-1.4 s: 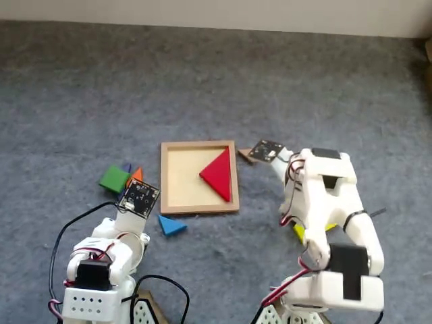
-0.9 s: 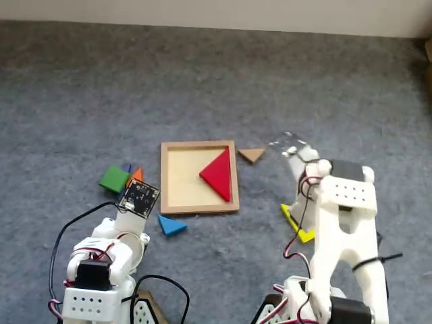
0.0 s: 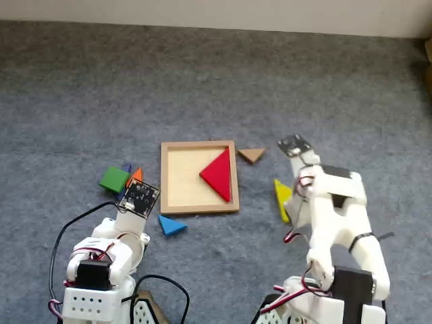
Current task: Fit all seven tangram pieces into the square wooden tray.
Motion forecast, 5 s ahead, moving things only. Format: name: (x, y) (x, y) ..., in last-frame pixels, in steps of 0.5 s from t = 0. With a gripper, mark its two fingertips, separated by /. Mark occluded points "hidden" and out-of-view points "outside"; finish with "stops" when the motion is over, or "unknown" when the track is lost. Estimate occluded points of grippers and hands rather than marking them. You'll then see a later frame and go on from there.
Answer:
large yellow triangle: (292, 206) (290, 199) (288, 193) (287, 190) (286, 189) (287, 189) (287, 187) (274, 172) (226, 157) (201, 157) (198, 158)
right gripper: (306, 211)/(300, 213) (296, 201)/(286, 205) (287, 192)/(272, 198) (285, 186)/(265, 195) (288, 182)/(262, 195) (290, 181)/(263, 195) (292, 181)/(273, 190) (278, 166)/(259, 178) (229, 150)/(215, 165) (205, 150)/(200, 170) (203, 151)/(198, 171)

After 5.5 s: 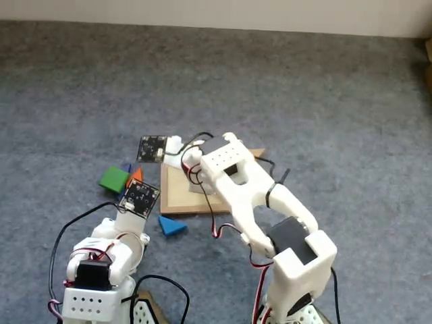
small brown triangle: (252, 155) hidden hidden hidden hidden hidden hidden hidden (275, 193) (275, 193) hidden
right gripper: (207, 166)/(200, 192) (238, 150)/(223, 169) (265, 150)/(247, 165) (262, 147)/(245, 160) (261, 153)/(246, 163) (261, 155)/(248, 163) (262, 159)/(250, 167) (273, 176)/(260, 184) (287, 176)/(273, 184) (290, 186)/(274, 198) (287, 189)/(272, 202)

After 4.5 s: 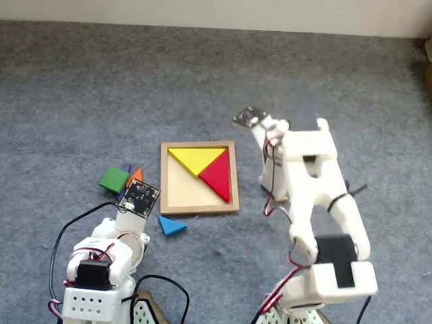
small brown triangle: (275, 193) hidden hidden hidden (269, 196) (269, 196) (269, 196) (269, 196) (269, 197) (269, 199) (270, 202)
right gripper: (290, 186)/(274, 198) (287, 189)/(272, 202) (285, 192)/(270, 206) (282, 194)/(268, 209) (279, 186)/(263, 199) (273, 182)/(255, 192) (272, 190)/(252, 198) (272, 191)/(256, 199) (272, 193)/(259, 200) (273, 195)/(261, 201) (273, 198)/(262, 204)

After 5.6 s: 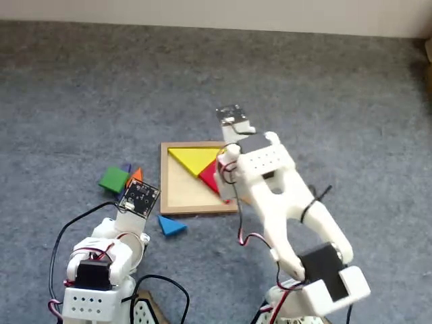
small brown triangle: (247, 197) (219, 194) (206, 194) (195, 193) (195, 193) (195, 195) (197, 199) (200, 200) (203, 200) (221, 203) (225, 204)
right gripper: (250, 194)/(237, 198) (225, 193)/(211, 191) (218, 191)/(206, 186) (213, 187)/(201, 181) (205, 180)/(193, 177) (200, 182)/(189, 180) (204, 191)/(193, 190) (202, 195)/(191, 195) (200, 199)/(190, 199) (216, 190)/(207, 190) (239, 182)/(230, 182)

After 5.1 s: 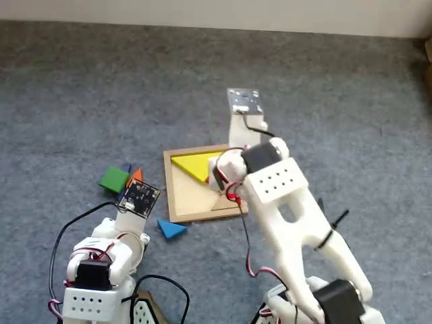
green square: (115, 180) (115, 180) (115, 180) (115, 180) (115, 180) (115, 180) (115, 180) (115, 180) (112, 185) (105, 196) (103, 201)
left gripper: (130, 223)/(136, 226) (130, 223)/(136, 226) (130, 223)/(136, 226) (130, 223)/(136, 226) (130, 223)/(136, 226) (126, 221)/(133, 224) (116, 213)/(130, 216) (107, 201)/(133, 205) (101, 187)/(134, 190) (101, 179)/(133, 181) (98, 182)/(124, 185)
right gripper: (244, 180)/(236, 181) (276, 196)/(267, 196) (285, 215)/(275, 214) (288, 221)/(260, 215) (288, 220)/(254, 206) (289, 220)/(255, 206) (289, 222)/(254, 211) stops

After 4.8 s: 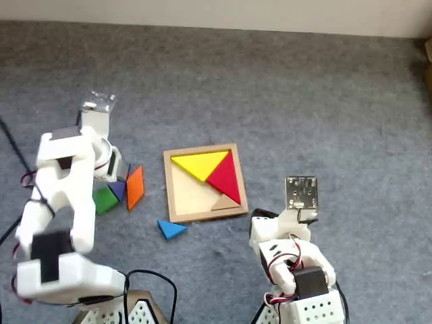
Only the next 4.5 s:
green square: (103, 200) (103, 201) (103, 201) (108, 195) (138, 190) (181, 192) (196, 194) (205, 196) stops
left gripper: (99, 178)/(126, 179) (97, 186)/(121, 195) (95, 195)/(115, 211) (100, 189)/(119, 205) (129, 185)/(147, 200) (173, 188)/(191, 202) (188, 189)/(211, 206) (193, 187)/(217, 204) (178, 181)/(201, 195) (138, 184)/(172, 194)

